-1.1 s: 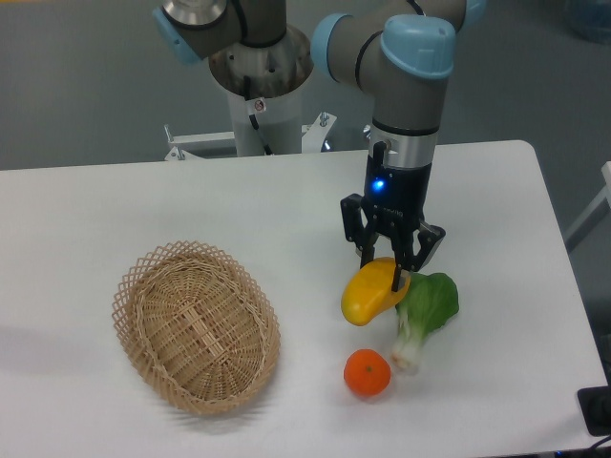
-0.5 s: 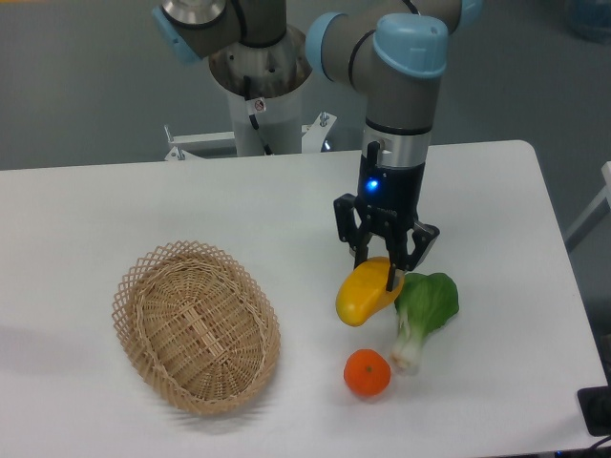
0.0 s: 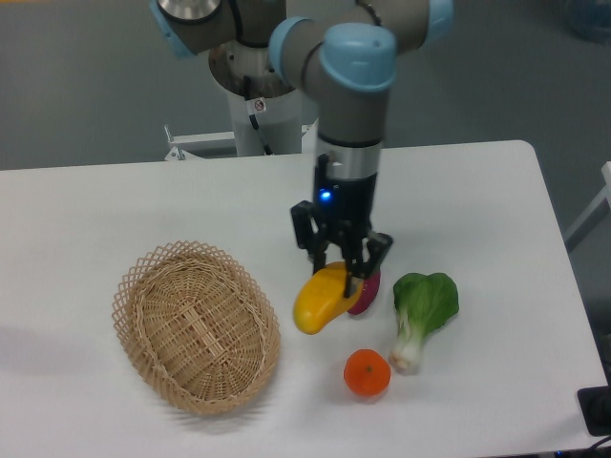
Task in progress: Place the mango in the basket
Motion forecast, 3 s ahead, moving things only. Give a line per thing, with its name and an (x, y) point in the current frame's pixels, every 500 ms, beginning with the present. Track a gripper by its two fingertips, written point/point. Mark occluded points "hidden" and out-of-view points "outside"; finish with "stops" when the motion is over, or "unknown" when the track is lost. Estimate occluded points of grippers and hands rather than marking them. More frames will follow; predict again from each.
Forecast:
yellow mango: (326, 298) (269, 307) (231, 325) (215, 333) (207, 333) (207, 341) (208, 340)
gripper: (348, 293)/(323, 280) (295, 299)/(271, 287) (244, 316)/(223, 303) (231, 327)/(213, 312) (225, 330)/(207, 313) (229, 334)/(195, 301) (269, 326)/(229, 297)

